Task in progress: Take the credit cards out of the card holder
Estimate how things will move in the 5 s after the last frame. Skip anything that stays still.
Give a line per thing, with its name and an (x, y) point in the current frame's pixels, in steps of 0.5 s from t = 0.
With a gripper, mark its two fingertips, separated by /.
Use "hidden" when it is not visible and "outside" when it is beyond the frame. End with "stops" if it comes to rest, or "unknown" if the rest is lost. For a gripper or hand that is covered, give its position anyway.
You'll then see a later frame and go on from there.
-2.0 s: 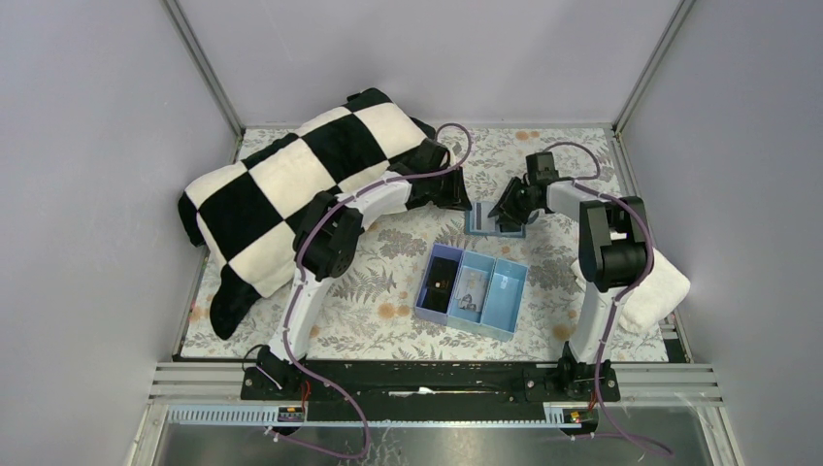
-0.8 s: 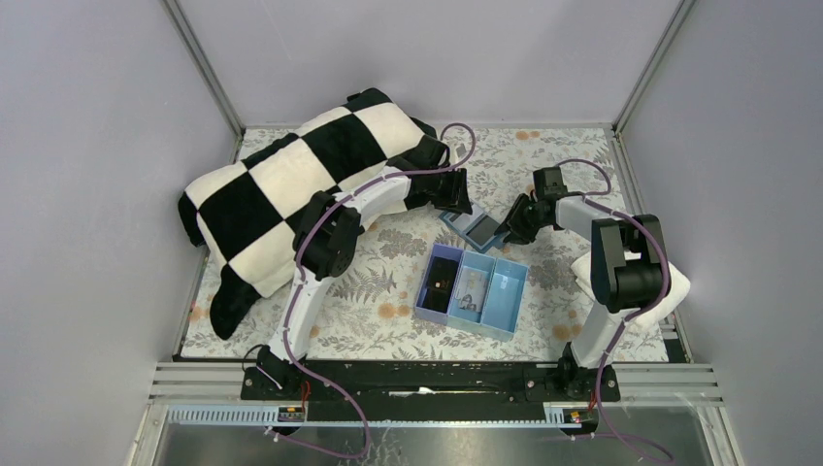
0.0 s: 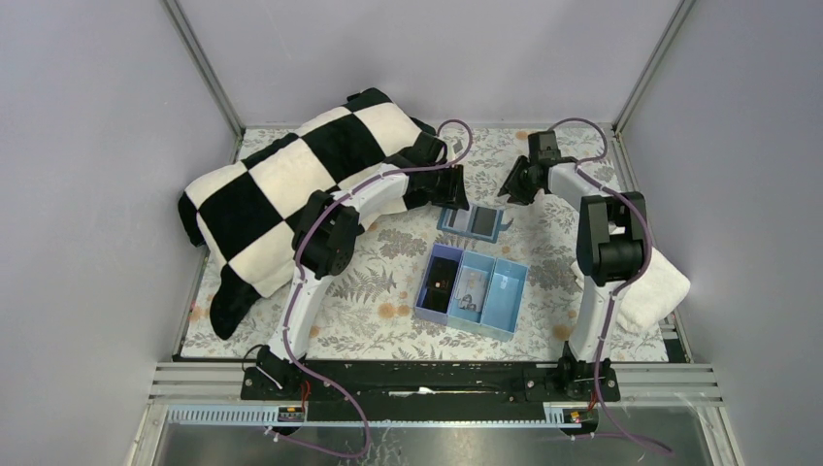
black credit card: (485, 221) (484, 221) (484, 221) (484, 221) (484, 221) (482, 221) (480, 219) (479, 219) (478, 219) (472, 218) (465, 214)
robot's left gripper: (460, 208)/(469, 208) (470, 209)/(479, 208) (471, 217)/(480, 216) (471, 217)/(480, 216) (471, 217)/(480, 216) (469, 219)/(478, 218) (468, 219)/(472, 218) (473, 221)/(473, 221) (468, 221)/(468, 221) (465, 218)/(465, 218) (459, 215)/(459, 215)
robot's right gripper: (499, 193)/(508, 198) (491, 222)/(499, 228) (488, 217)/(496, 223) (485, 219)/(493, 225) stops

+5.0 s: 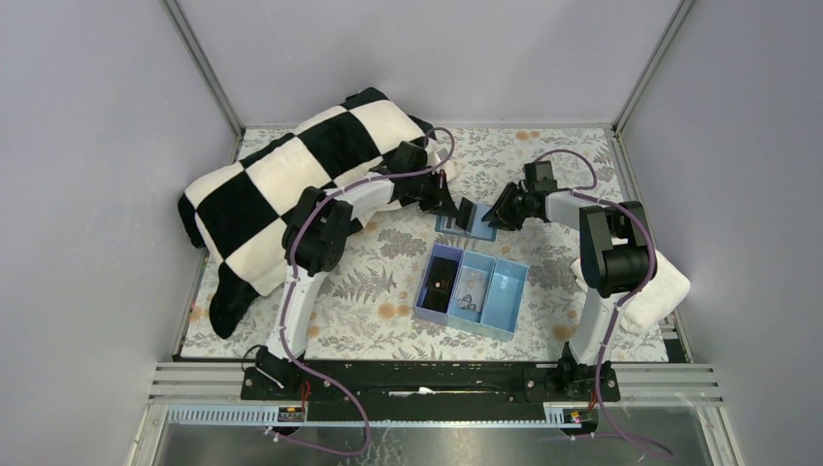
black credit card: (464, 214) (460, 201) (467, 182) (469, 178) (482, 178) (463, 236) (446, 267) (440, 277) stops
robot's left gripper: (459, 215)/(459, 215) (453, 202)/(453, 202) (457, 183)/(457, 183) (459, 181)/(459, 181) (450, 180)/(457, 175) (368, 144)/(387, 142) (347, 162)/(368, 159) (351, 177)/(372, 175) (357, 184)/(378, 183) (362, 186)/(382, 185) (392, 213)/(413, 212)
robot's right gripper: (482, 218)/(489, 223) (478, 201)/(496, 215) (475, 181)/(483, 196) (470, 180)/(471, 184) (475, 181)/(475, 181) (459, 237)/(459, 237) (449, 269)/(449, 269) (447, 275)/(447, 275) (450, 278)/(455, 279) (428, 278)/(442, 279) (485, 229)/(499, 234)

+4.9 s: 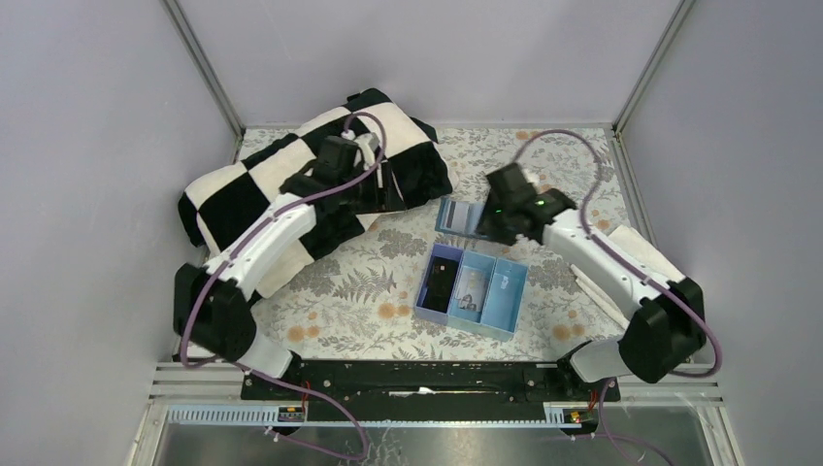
robot's left gripper: (385, 210)/(406, 208) (441, 219)/(458, 219) (446, 215)/(465, 215) (446, 214)/(465, 215) (457, 216)/(473, 216) (452, 212)/(471, 213) (448, 211)/(466, 212) (455, 214)/(471, 214) (468, 214)/(482, 211) (450, 211)/(469, 210) (448, 212)/(467, 211)
robot's right gripper: (475, 232)/(489, 237) (482, 215)/(490, 218) (490, 207)/(497, 211) (494, 212)/(502, 216) (494, 220)/(500, 224) stops

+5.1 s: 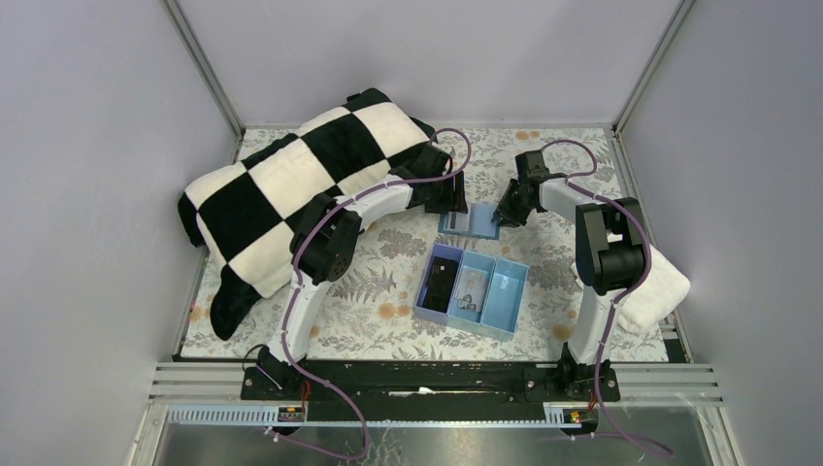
robot's left gripper: (448, 212)/(467, 211) (454, 213)/(472, 211) (463, 207)/(479, 201) (485, 214)/(497, 207) (468, 213)/(482, 207) (466, 213)/(480, 207) (461, 216)/(476, 211) stops
robot's right gripper: (492, 219)/(499, 223) (492, 219)/(498, 223) (492, 219)/(498, 223) (490, 218)/(497, 223) (510, 222)/(517, 227) (500, 213)/(508, 219) (498, 216)/(508, 224) (497, 215)/(509, 224) (486, 208)/(503, 221) (480, 202)/(494, 216) (469, 195)/(482, 207)

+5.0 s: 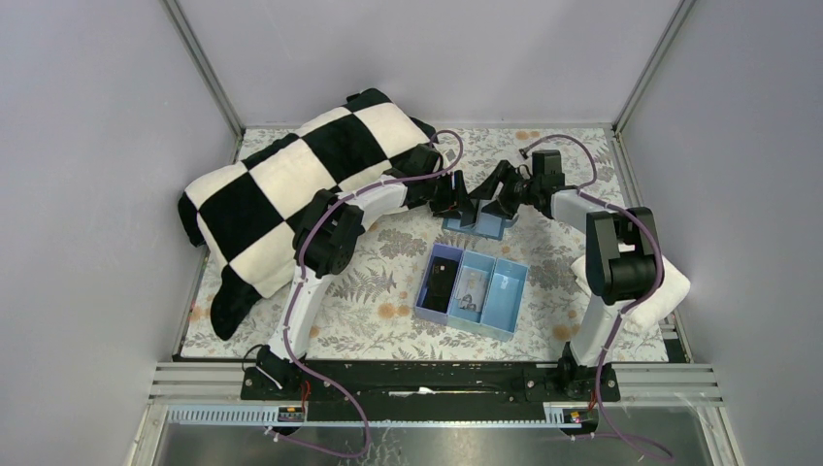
black credit card: (471, 214) (471, 214) (471, 214) (471, 214) (473, 214) (500, 213) (483, 229) (467, 244) (451, 260) (444, 270) (441, 279)
robot's left gripper: (461, 217)/(475, 213) (461, 217)/(475, 213) (461, 217)/(475, 213) (461, 217)/(475, 213) (460, 217)/(474, 213) (459, 217)/(474, 212) (445, 193)/(463, 189) (415, 174)/(437, 169) (401, 186)/(424, 180) (399, 188)/(422, 182) (423, 197)/(446, 194)
robot's right gripper: (468, 195)/(481, 207) (490, 197)/(504, 212) (481, 201)/(488, 210) (478, 211)/(482, 215) (481, 213)/(481, 213) (506, 212)/(506, 212) (496, 216)/(496, 216) (457, 255)/(457, 255) (454, 268)/(454, 268) (429, 264)/(442, 265) (486, 218)/(497, 223)

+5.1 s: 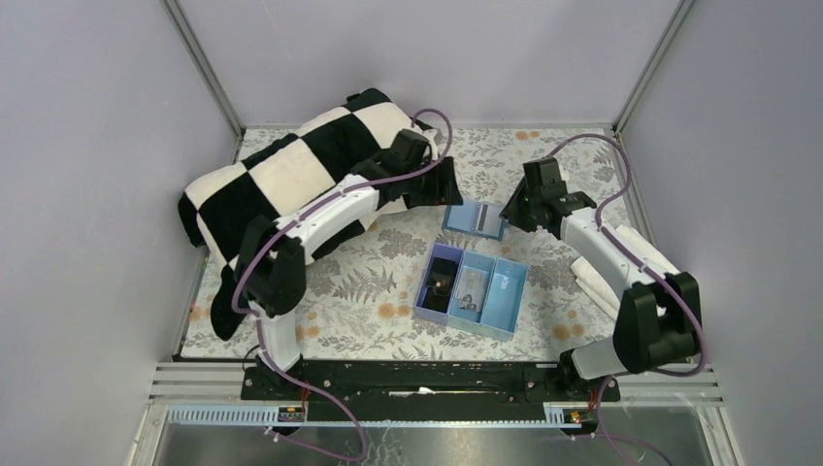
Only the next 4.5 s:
blue card holder: (475, 219) (474, 219) (472, 219) (471, 218) (469, 217) (465, 217) (460, 216) (455, 215) stops
robot's left gripper: (441, 203)/(463, 202) (469, 212)/(487, 210) (465, 209)/(481, 207) (464, 212)/(480, 209) (463, 211)/(479, 208) (456, 211)/(472, 206) (452, 207)/(468, 203) (445, 211)/(461, 207) (438, 203)/(454, 199) (424, 200)/(437, 197)
robot's right gripper: (500, 214)/(509, 219) (500, 223)/(505, 226) (497, 223)/(501, 226) (491, 215)/(495, 219) (484, 207)/(488, 211) (484, 205)/(489, 210) (480, 205)/(485, 209) (465, 200)/(470, 204) (454, 192)/(459, 196) (452, 195)/(456, 198)

